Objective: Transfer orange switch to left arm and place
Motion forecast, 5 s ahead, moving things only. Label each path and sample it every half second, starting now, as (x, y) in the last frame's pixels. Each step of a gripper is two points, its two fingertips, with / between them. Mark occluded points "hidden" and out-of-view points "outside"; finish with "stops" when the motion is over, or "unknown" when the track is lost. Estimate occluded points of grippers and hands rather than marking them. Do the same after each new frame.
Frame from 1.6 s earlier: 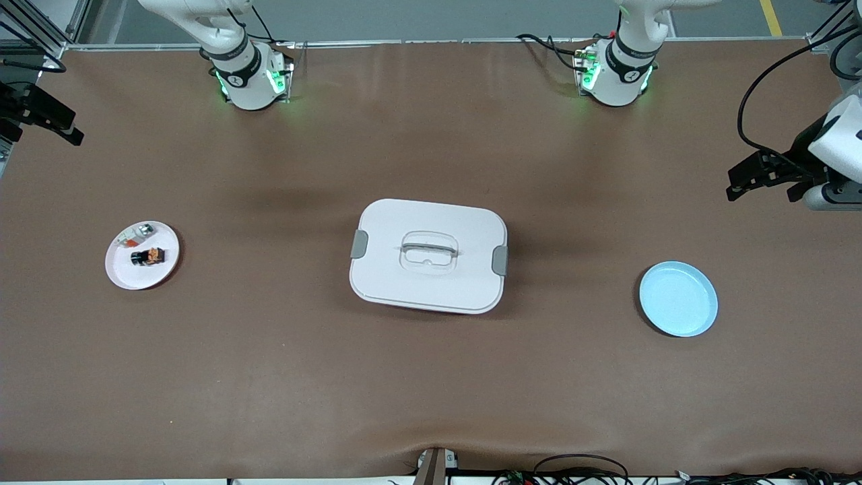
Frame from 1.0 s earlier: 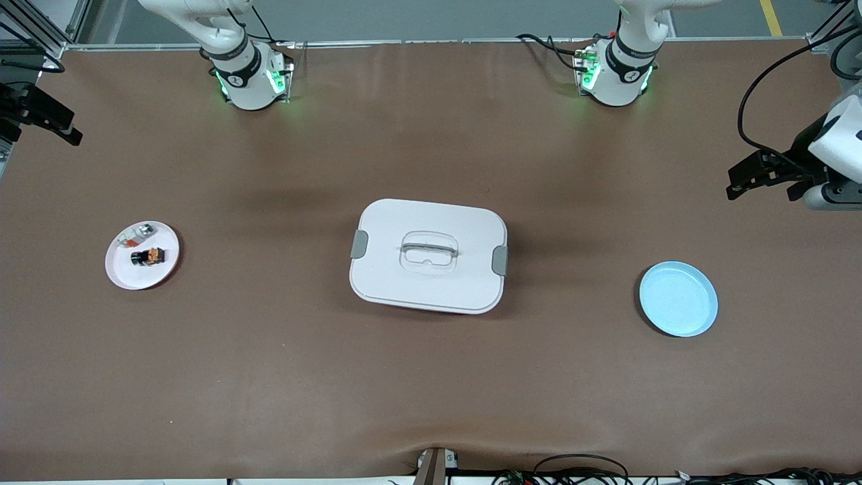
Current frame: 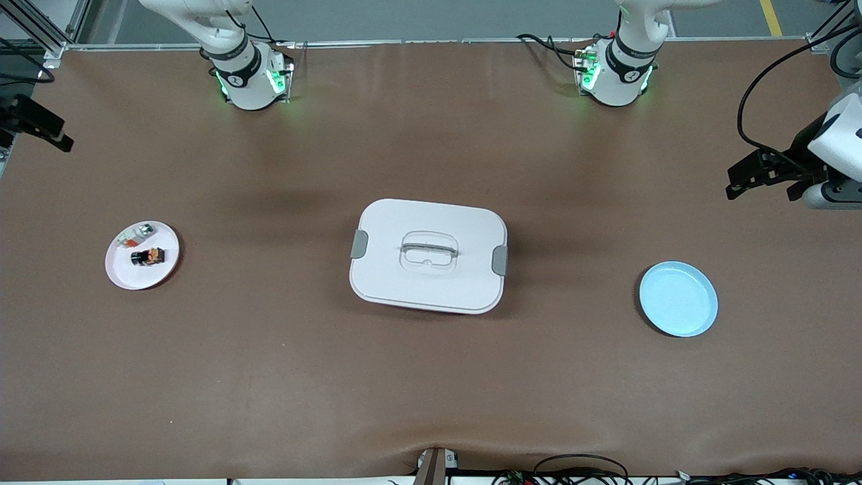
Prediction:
robot's right gripper: (13, 143)/(69, 147) (55, 192)/(104, 196) (70, 207)/(117, 210) (74, 228)/(117, 225) (99, 244)/(138, 238) (98, 251)/(138, 244) (112, 256)/(150, 249) (119, 259)/(156, 252) stops

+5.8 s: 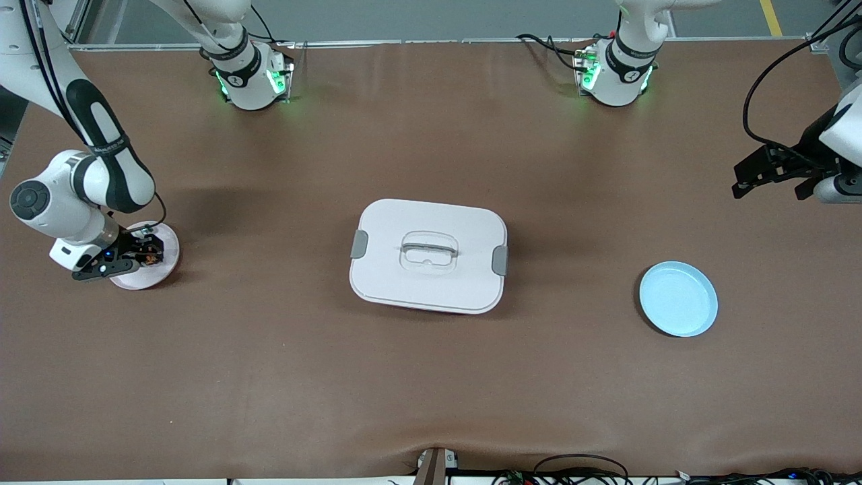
orange and black switch: (148, 256) (151, 252) (154, 248) (176, 250) (230, 255) (290, 252) (333, 248) (371, 247) (387, 257) (402, 262) (410, 258)
robot's left gripper: (736, 194)/(794, 195) (736, 194)/(794, 195) (719, 189)/(777, 194) (668, 164)/(720, 180) (620, 175)/(657, 197) (521, 200)/(558, 220) (445, 217)/(481, 234) (401, 233)/(437, 248) (392, 242)/(428, 255) (388, 257)/(424, 271) (385, 258)/(421, 274)
robot's right gripper: (128, 261)/(157, 255) (121, 257)/(148, 251) (125, 249)/(150, 248) (161, 242)/(184, 248) (221, 247)/(241, 261) (286, 238)/(302, 262) (331, 229)/(341, 259) (370, 228)/(377, 260) (388, 246)/(393, 281) (403, 241)/(409, 275) (407, 238)/(413, 272)

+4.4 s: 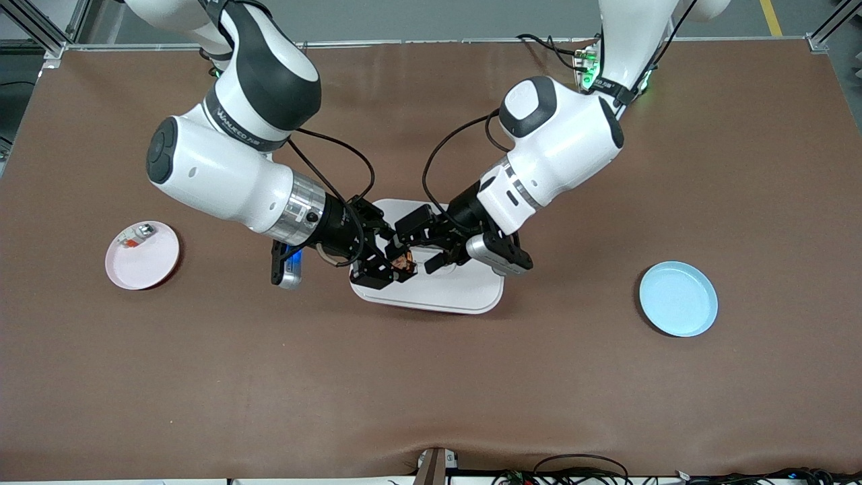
orange and black switch: (401, 263) (409, 259) (413, 255) (414, 255) (414, 255) (414, 255) (427, 255) (463, 249) (525, 238) (587, 229) (650, 220)
robot's left gripper: (387, 255)/(423, 269) (385, 258)/(421, 274) (389, 266)/(409, 275) (389, 266)/(408, 275) (391, 269)/(404, 274) (391, 269)/(404, 274) (410, 272)/(423, 278) (449, 266)/(463, 271) (510, 251)/(524, 258) (572, 244)/(587, 249) (638, 233)/(654, 237)
robot's right gripper: (402, 242)/(408, 276) (406, 239)/(412, 273) (410, 236)/(417, 269) (410, 236)/(417, 269) (410, 236)/(416, 270) (403, 231)/(410, 277) (338, 236)/(352, 281) (253, 237)/(277, 272) (191, 241)/(226, 264) (110, 228)/(148, 244) (79, 215)/(123, 222)

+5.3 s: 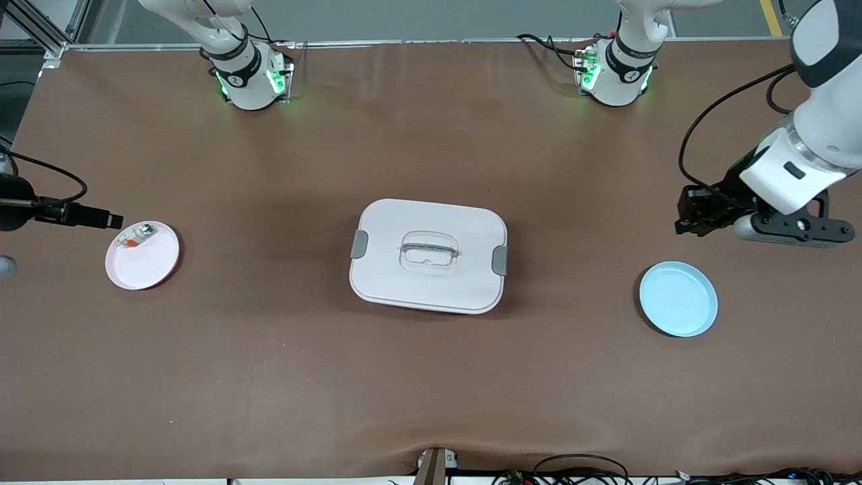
orange and black switch: (688, 214) (726, 212) (763, 210) (730, 227) (707, 276) (689, 302) (685, 314) (682, 312) (677, 303) stops
robot's left gripper: (676, 230)/(693, 232) (723, 221)/(742, 222) (754, 227)/(770, 222) (736, 250)/(745, 237) (714, 294)/(717, 280) (693, 318)/(696, 304) (691, 328)/(692, 315) (688, 323)/(688, 310) (681, 313)/(682, 301) stops
robot's right gripper: (75, 214)/(120, 222) (77, 214)/(122, 221) (56, 214)/(107, 218) (46, 205)/(99, 208) (32, 195)/(86, 198) (15, 174)/(76, 178) (19, 142)/(77, 149) (25, 140)/(81, 147) (29, 135)/(84, 141) (24, 139)/(80, 144) (22, 139)/(78, 145)

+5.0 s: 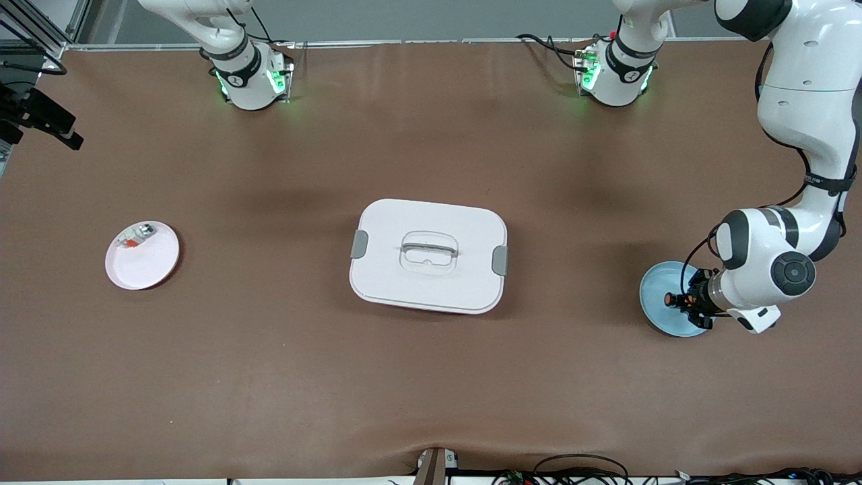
robot's left gripper: (685, 311)/(685, 299) (687, 321)/(688, 289) (686, 323)/(695, 290) (679, 325)/(704, 301) (668, 326)/(702, 311) (664, 324)/(702, 322) (675, 330)/(716, 328) (700, 312)/(746, 310) (713, 277)/(763, 274) (726, 236)/(780, 234) (716, 213)/(772, 212)

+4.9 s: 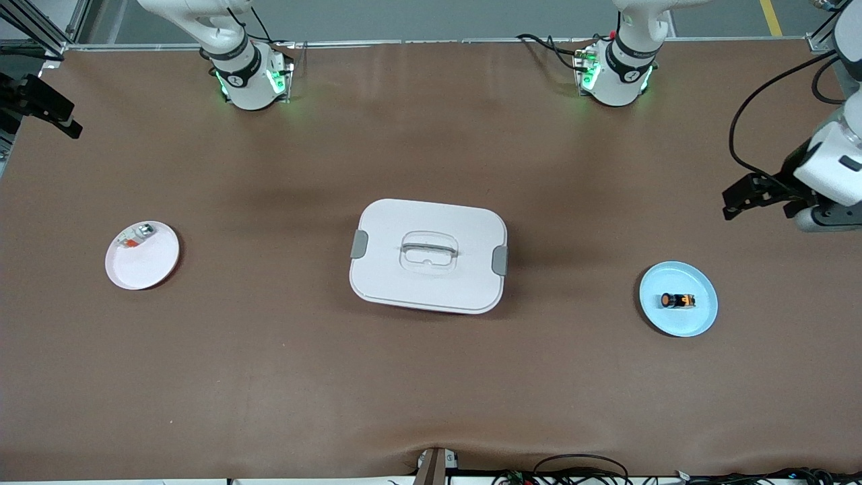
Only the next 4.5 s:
robot's left gripper: (728, 217)/(784, 214) (710, 213)/(766, 211) (720, 217)/(774, 214) (716, 218)/(771, 215) (721, 219)/(776, 215) (724, 217)/(779, 214) (730, 201)/(786, 199) (736, 203)/(793, 202) (730, 199)/(786, 197) (726, 197)/(781, 195)

